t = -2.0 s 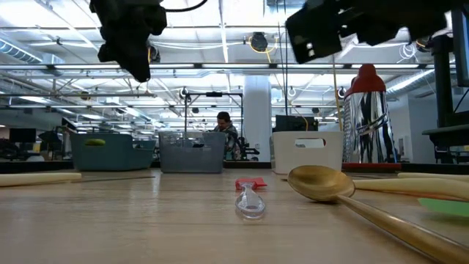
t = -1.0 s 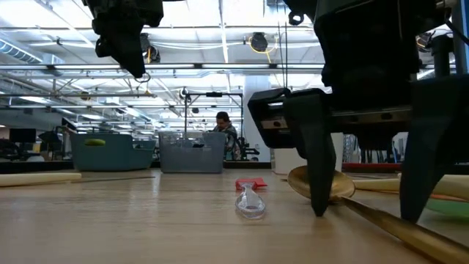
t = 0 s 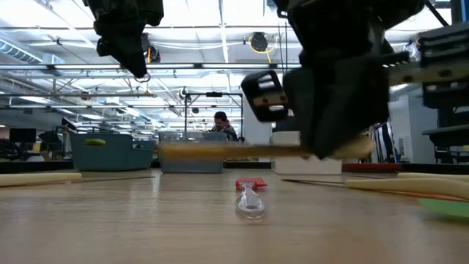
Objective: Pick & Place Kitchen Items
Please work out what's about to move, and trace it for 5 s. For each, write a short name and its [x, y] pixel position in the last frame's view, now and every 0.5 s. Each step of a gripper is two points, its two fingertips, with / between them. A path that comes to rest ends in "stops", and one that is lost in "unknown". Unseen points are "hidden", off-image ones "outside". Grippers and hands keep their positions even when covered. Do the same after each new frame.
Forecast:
gold serving spoon: [267, 150] [243, 129] [238, 127] [234, 119] [221, 108] [213, 98] [211, 92] [211, 92] [211, 92] [211, 92] [211, 100]
robot's left gripper: [143, 78]/[144, 75] [150, 74]/[151, 73] [173, 69]/[173, 68] [183, 83]/[183, 80] [185, 95]/[184, 92] [186, 97]/[183, 94] [186, 96]/[185, 95] [186, 94]/[186, 94] [191, 89]/[189, 87] [190, 88]/[189, 88] [187, 94]/[187, 93]
robot's right gripper: [302, 127]/[298, 128] [250, 114]/[249, 114] [248, 122]/[248, 122] [240, 117]/[239, 117] [225, 101]/[225, 101] [222, 95]/[222, 96] [217, 88]/[217, 88] stops

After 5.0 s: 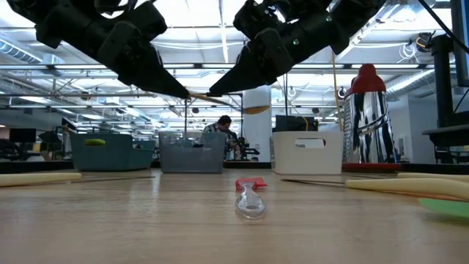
gold serving spoon: [211, 100] [182, 98] [146, 100] [118, 116] [109, 133] [111, 141] stops
robot's left gripper: [187, 94]/[187, 93] [169, 94]/[169, 94] [132, 90]/[133, 90] [106, 112]/[107, 113] [105, 124]/[107, 125] [113, 139]/[118, 140] [113, 137]/[121, 139] [135, 123]/[141, 124] [137, 120]/[141, 119] [126, 118]/[129, 114] [100, 119]/[102, 112]

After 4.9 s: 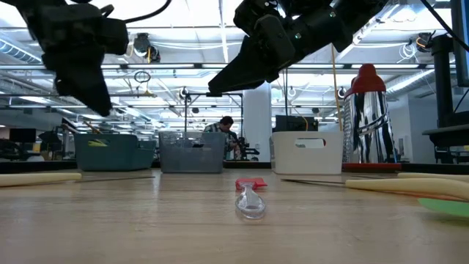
cream-handled knife: [62, 178] [62, 178] [62, 178] [62, 178] [68, 176] [116, 154] [162, 120] [180, 107] [174, 114] [176, 118] [178, 130]
robot's left gripper: [107, 115]/[109, 109] [65, 152]/[68, 149] [56, 179]/[59, 180] [60, 180]/[65, 180] [69, 178]/[69, 178] [137, 153]/[138, 152] [189, 100]/[190, 99] [188, 106]/[190, 105] [177, 117]/[179, 116] [183, 118]/[185, 117] [184, 143]/[185, 142]

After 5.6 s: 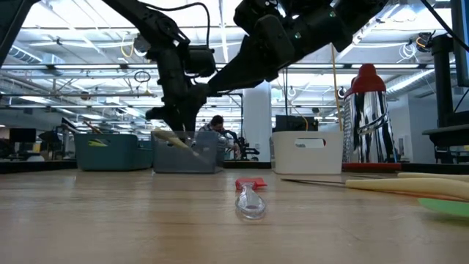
cream-handled knife: [388, 186] [388, 186] [388, 186] [388, 186] [388, 186] [381, 185] [363, 166] [314, 133] [272, 97] [238, 63] [220, 48]
red spatula with clear handle: [250, 197] [250, 197] [250, 197] [250, 197] [250, 197] [250, 197] [247, 186] [246, 193] stops
robot's left gripper: [183, 141]/[190, 139] [187, 99]/[192, 95] [184, 67]/[188, 64] [185, 57]/[189, 54] [185, 56]/[190, 53] [185, 56]/[190, 53] [185, 55]/[190, 52] [185, 49]/[189, 45] [157, 35]/[160, 32] [143, 45]/[143, 40] [158, 76]/[158, 71]
robot's right gripper: [215, 81]/[216, 86] [232, 103]/[235, 108] [264, 100]/[267, 108] [346, 132]/[349, 140] [373, 164]/[376, 169] [371, 174]/[371, 174] [347, 149]/[348, 151] [314, 122]/[315, 124] [264, 89]/[265, 92] [238, 56]/[239, 59] [220, 20]/[221, 23]

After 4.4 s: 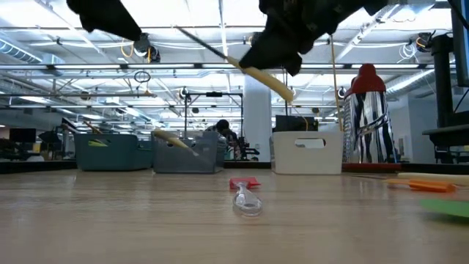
cream-handled knife: [241, 66] [224, 51] [206, 36] [197, 26] [192, 17] [193, 10] [194, 7] [193, 8] [193, 27] [189, 53] [181, 61]
robot's left gripper: [140, 40]/[141, 35] [158, 67]/[158, 60] [170, 79]/[172, 73] [188, 55]/[187, 42] [194, 47]/[195, 31] [198, 42]/[198, 26] [212, 37]/[212, 21] [212, 39]/[212, 27] [208, 59]/[208, 54] [181, 113]/[183, 108] [158, 91]/[160, 87]
robot's right gripper: [244, 63]/[245, 66] [222, 24]/[223, 27] [209, 21]/[210, 24] [199, 25]/[200, 29] [197, 10]/[198, 14] [198, 9]/[199, 13] [199, 9]/[200, 13] [199, 9]/[200, 13] [196, 23]/[199, 29] [211, 81]/[215, 86] [213, 82]/[216, 87]

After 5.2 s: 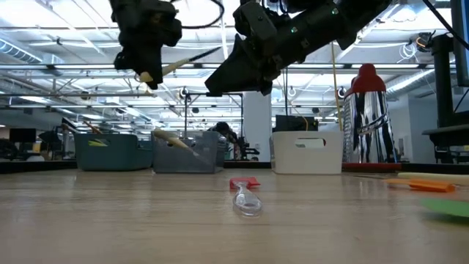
cream-handled knife: [178, 65] [170, 99] [163, 133] [160, 130] [173, 116] [185, 115] [187, 122] [185, 128] [183, 134] [184, 139] [187, 141]
robot's left gripper: [154, 88]/[157, 85] [133, 121]/[136, 118] [124, 136]/[128, 134] [116, 131]/[120, 128] [145, 101]/[154, 97] [166, 100]/[175, 96] [172, 113]/[181, 109] [168, 125]/[177, 122] [164, 133]/[172, 130] [164, 133]/[172, 131] [162, 132]/[177, 125]

